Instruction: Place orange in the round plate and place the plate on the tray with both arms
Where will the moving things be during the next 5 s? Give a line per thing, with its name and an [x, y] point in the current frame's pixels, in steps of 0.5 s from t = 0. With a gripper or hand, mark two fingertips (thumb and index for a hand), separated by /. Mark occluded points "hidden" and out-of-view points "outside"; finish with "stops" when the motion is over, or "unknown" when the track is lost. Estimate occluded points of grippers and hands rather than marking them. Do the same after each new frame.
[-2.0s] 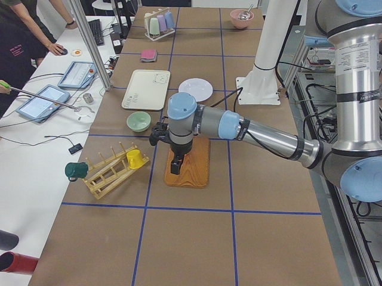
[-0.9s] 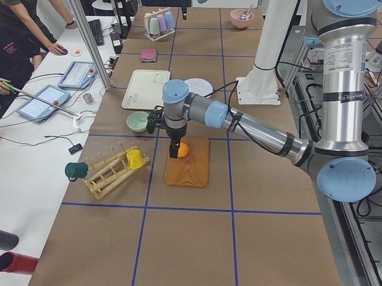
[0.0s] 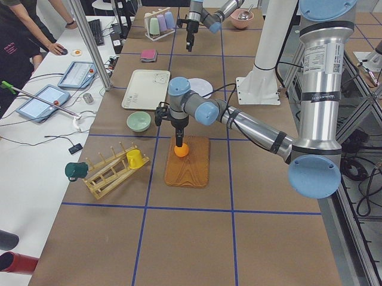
orange: [181, 150] [181, 150] [181, 150] [181, 150] [181, 141] [180, 127] [180, 109] [189, 98] [195, 90] stops
left gripper: [179, 147]/[180, 140] [178, 150]/[179, 143] [176, 154]/[177, 147] [177, 155]/[179, 148] [178, 147]/[179, 140] [178, 132]/[178, 126] [179, 115]/[178, 109] [189, 104]/[188, 98] [196, 95]/[195, 90] stops
right gripper: [189, 52]/[190, 48] [191, 55]/[192, 51] [193, 58]/[194, 55] [194, 59]/[195, 55] [192, 59]/[193, 56] [190, 59]/[190, 56] [188, 62]/[189, 58] [192, 68]/[193, 65] [196, 74]/[197, 71] [200, 78]/[200, 75] [201, 81]/[201, 78]

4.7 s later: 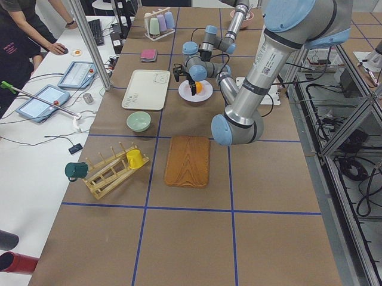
orange: [196, 88] [195, 88] [195, 88] [193, 88] [190, 89] [186, 90] [173, 88] [153, 82] [149, 83] [147, 86] [145, 88]
round white plate: [196, 90] [195, 91] [195, 91] [194, 91] [191, 90] [188, 88] [177, 84] [161, 79] [156, 81] [153, 83] [150, 86]
left gripper: [194, 95]/[193, 89] [193, 96]/[193, 90] [193, 97]/[192, 91] [192, 97]/[191, 91] [188, 100]/[188, 94] [184, 102]/[184, 96] [178, 109]/[178, 103] [169, 119]/[171, 113] [167, 122]/[169, 116] [167, 123]/[169, 118] [167, 125]/[168, 120]
right gripper: [201, 80]/[201, 77] [200, 81]/[200, 78] [199, 81]/[199, 78] [198, 81]/[198, 78] [195, 78]/[195, 75] [192, 76]/[192, 73] [182, 73]/[182, 70] [167, 70]/[166, 67] [164, 71]/[163, 68] [162, 73]/[161, 71] [161, 76]/[159, 73]

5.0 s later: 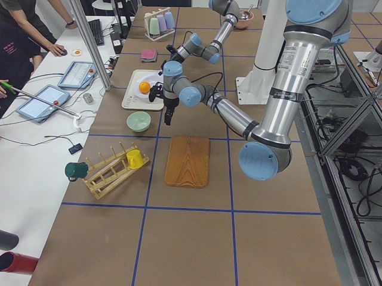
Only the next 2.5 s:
left gripper: [167, 125]/[168, 120] [162, 132]/[165, 127] [155, 153]/[158, 146] [148, 173]/[152, 166] [153, 184]/[157, 177] [156, 191]/[160, 184]
right gripper: [161, 76]/[159, 73] [168, 54]/[168, 50] [169, 39]/[169, 36] [169, 28]/[169, 24] outside outside
hand on the left: [8, 81]/[7, 93] [6, 88]/[7, 94] stops

